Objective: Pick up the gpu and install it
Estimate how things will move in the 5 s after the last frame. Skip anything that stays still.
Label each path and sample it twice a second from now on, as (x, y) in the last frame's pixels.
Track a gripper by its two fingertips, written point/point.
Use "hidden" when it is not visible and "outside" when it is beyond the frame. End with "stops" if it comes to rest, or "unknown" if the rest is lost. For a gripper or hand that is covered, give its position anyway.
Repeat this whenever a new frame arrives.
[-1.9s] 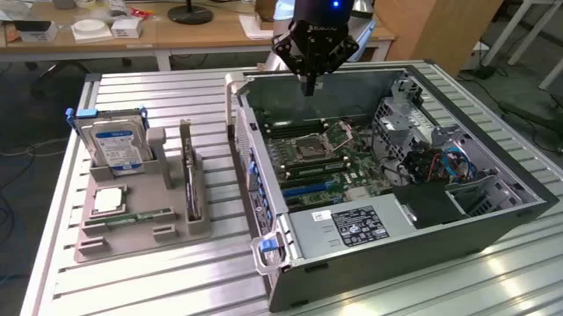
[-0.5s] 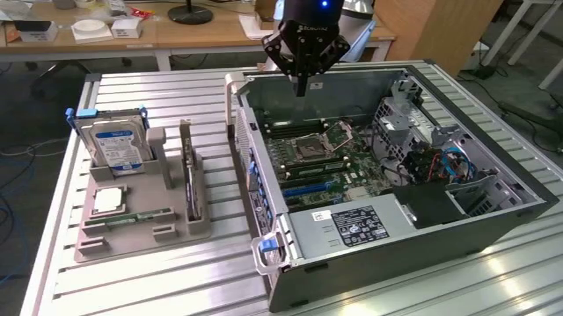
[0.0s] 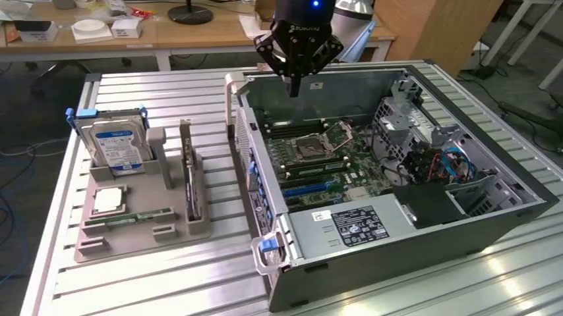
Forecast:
gripper: (292, 95)/(292, 95) (286, 96)/(286, 96) (281, 96)/(280, 96) (276, 97)/(276, 97) (271, 97)/(271, 97) (265, 98)/(265, 98) (259, 98)/(259, 98) (254, 99)/(253, 99) (247, 99)/(247, 99) (240, 100)/(240, 100) (233, 101)/(232, 101)

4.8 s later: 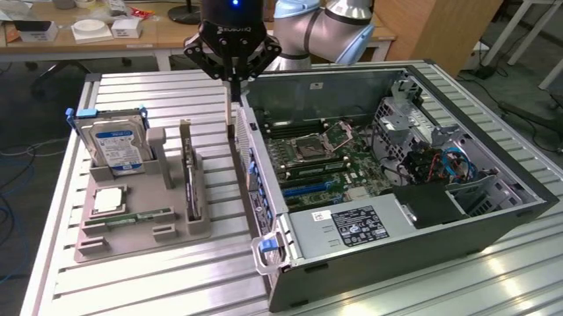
gripper: (236, 100)/(236, 100) (228, 101)/(228, 101) (220, 102)/(220, 102) (213, 102)/(213, 102) (206, 103)/(205, 103) (198, 104)/(198, 104) (191, 105)/(191, 105) (183, 105)/(183, 105) (175, 106)/(175, 106) stops

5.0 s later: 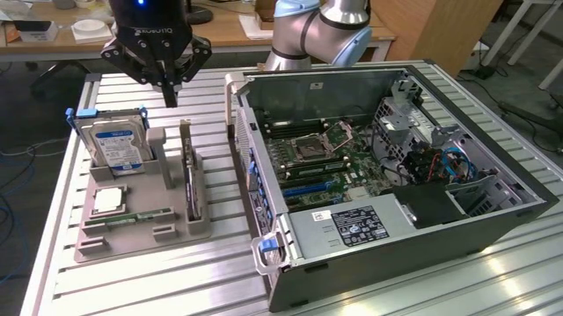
gripper: (173, 106)/(172, 106) (172, 106)/(172, 106) (172, 106)/(172, 106) (177, 106)/(167, 107) (185, 106)/(159, 107) (185, 106)/(154, 109) (184, 109)/(153, 112) (184, 113)/(153, 117) (185, 118)/(154, 121) (185, 121)/(155, 125) (186, 126)/(156, 130)

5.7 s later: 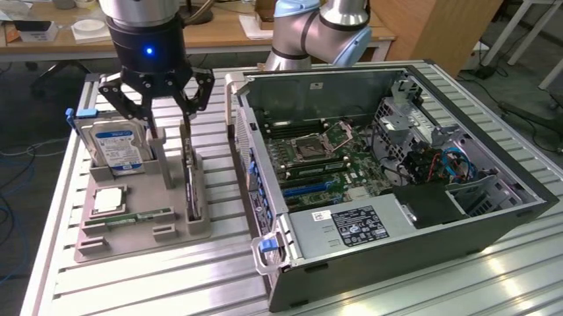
gripper: (187, 132)/(157, 136) (188, 137)/(159, 141) (189, 141)/(160, 146) (191, 145)/(162, 150) (193, 149)/(165, 154) (194, 154)/(166, 159) (196, 158)/(169, 163) (198, 162)/(171, 166) (199, 165)/(172, 170) (200, 169)/(174, 173) (200, 171)/(174, 175)

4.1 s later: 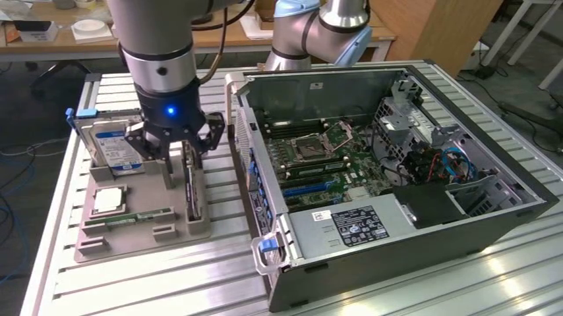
gripper: (199, 166)/(173, 170) (200, 169)/(174, 173) (200, 171)/(174, 175) (200, 175)/(175, 178) (201, 178)/(176, 182) (201, 181)/(176, 184) (202, 182)/(177, 186) stops

